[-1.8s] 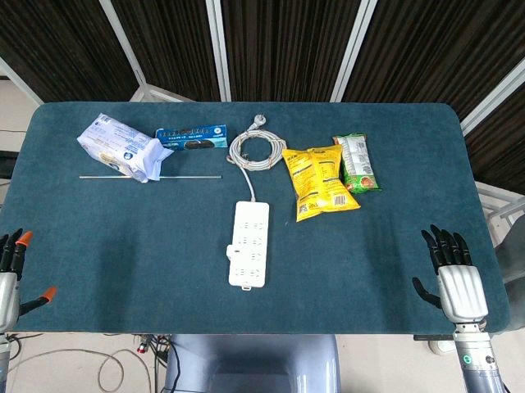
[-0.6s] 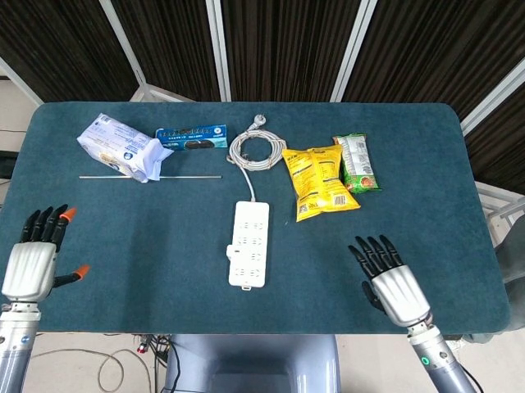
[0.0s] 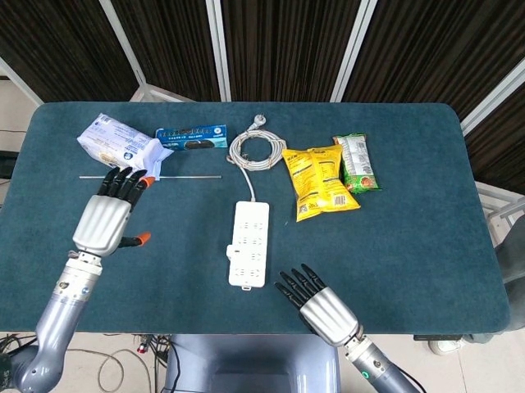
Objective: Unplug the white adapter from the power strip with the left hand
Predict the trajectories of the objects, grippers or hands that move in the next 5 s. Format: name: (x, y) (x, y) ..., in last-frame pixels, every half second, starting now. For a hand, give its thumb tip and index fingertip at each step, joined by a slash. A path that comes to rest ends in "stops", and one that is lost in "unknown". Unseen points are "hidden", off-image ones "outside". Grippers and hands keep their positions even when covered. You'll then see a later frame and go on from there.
left hand: (149, 234)/(153, 179) (174, 238)/(184, 183) (191, 245)/(206, 200) (204, 248)/(223, 209) (212, 248)/(230, 210) (223, 255)/(241, 218) (236, 261)/(252, 226) (240, 261)/(253, 229) (238, 263)/(249, 235) (235, 264)/(246, 239) (236, 264)/(246, 242)
right hand: (300, 315)/(276, 284) (283, 318)/(256, 288) (279, 318)/(251, 288) (276, 317)/(249, 287) (276, 318)/(247, 288) stops

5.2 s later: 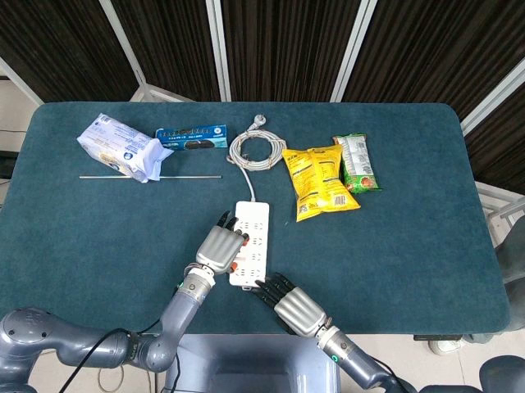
robot's right hand: (273, 297) (275, 296) (275, 296) (275, 297) (274, 299) (271, 302) (271, 304) (270, 305) stops

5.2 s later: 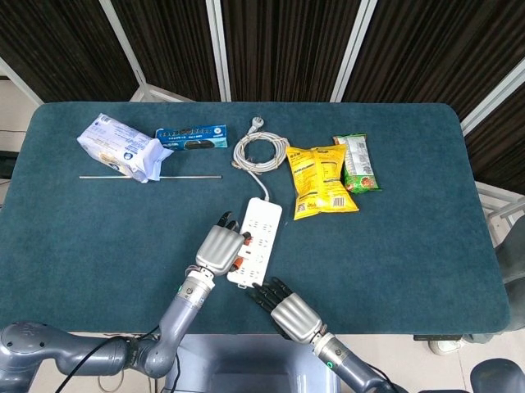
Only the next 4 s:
white adapter: (242, 251) (235, 250) (242, 250) (234, 245) (243, 240) (228, 230) (202, 225) (180, 227) (170, 230)
left hand: (241, 260)/(248, 242) (232, 260)/(238, 242) (240, 258)/(246, 241) (233, 255)/(238, 237) (241, 248)/(247, 231) (221, 239)/(226, 219) (194, 234)/(199, 214) (174, 236)/(177, 217) (163, 239)/(166, 219)
right hand: (276, 325)/(247, 292) (276, 327)/(249, 296) (276, 327)/(248, 296) (275, 327)/(247, 297) (276, 327)/(246, 296) (277, 319)/(250, 288) (290, 291)/(268, 256) (321, 264)/(305, 228) (336, 257)/(322, 221)

